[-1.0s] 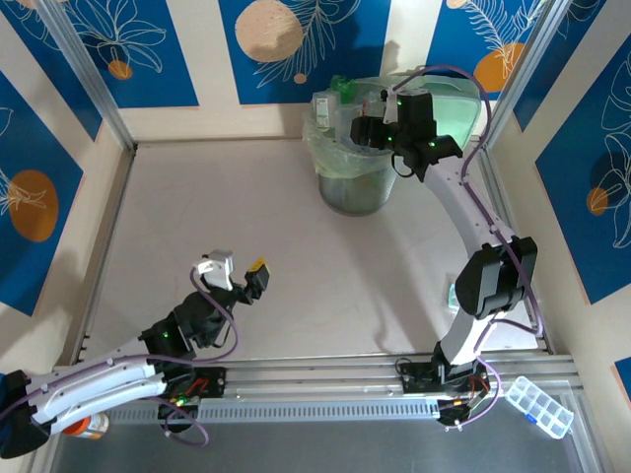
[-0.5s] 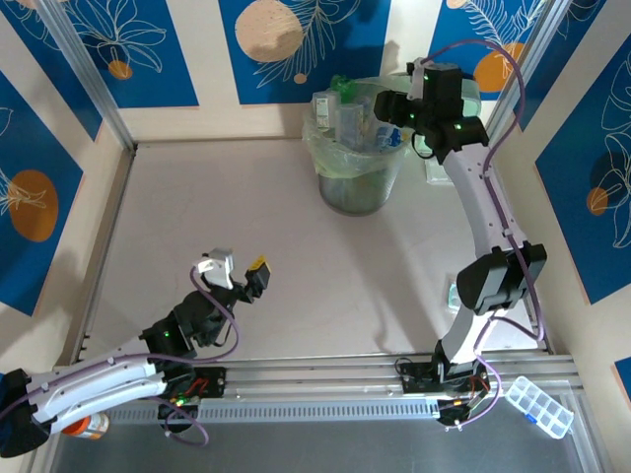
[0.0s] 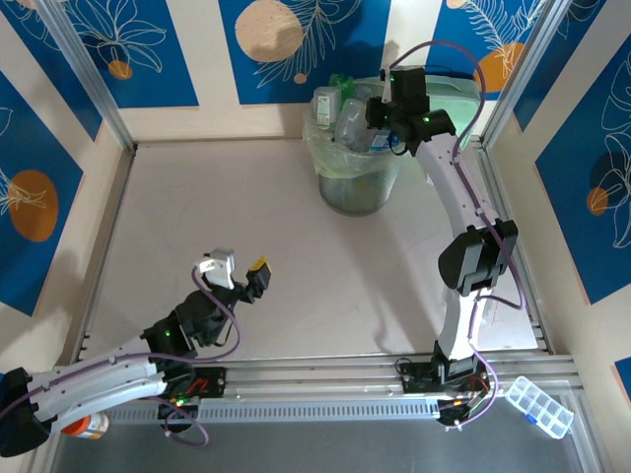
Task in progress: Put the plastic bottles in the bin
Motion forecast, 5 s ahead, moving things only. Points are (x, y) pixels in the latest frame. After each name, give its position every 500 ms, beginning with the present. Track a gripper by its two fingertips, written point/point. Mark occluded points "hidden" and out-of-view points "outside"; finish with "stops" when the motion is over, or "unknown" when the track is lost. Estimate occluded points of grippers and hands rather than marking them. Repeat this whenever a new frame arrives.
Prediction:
robot's left gripper: (234, 251)/(263, 257) (233, 250)/(269, 257) (228, 244)/(267, 253) (229, 238)/(264, 251) (193, 233)/(228, 240) (183, 224)/(219, 226) (190, 223)/(224, 226) stops
robot's right gripper: (372, 111)/(378, 111) (369, 112)/(396, 112) (355, 181)/(393, 160) (391, 244)/(425, 237) (400, 234)/(435, 231) (410, 227)/(443, 230) (404, 216)/(436, 217) stops

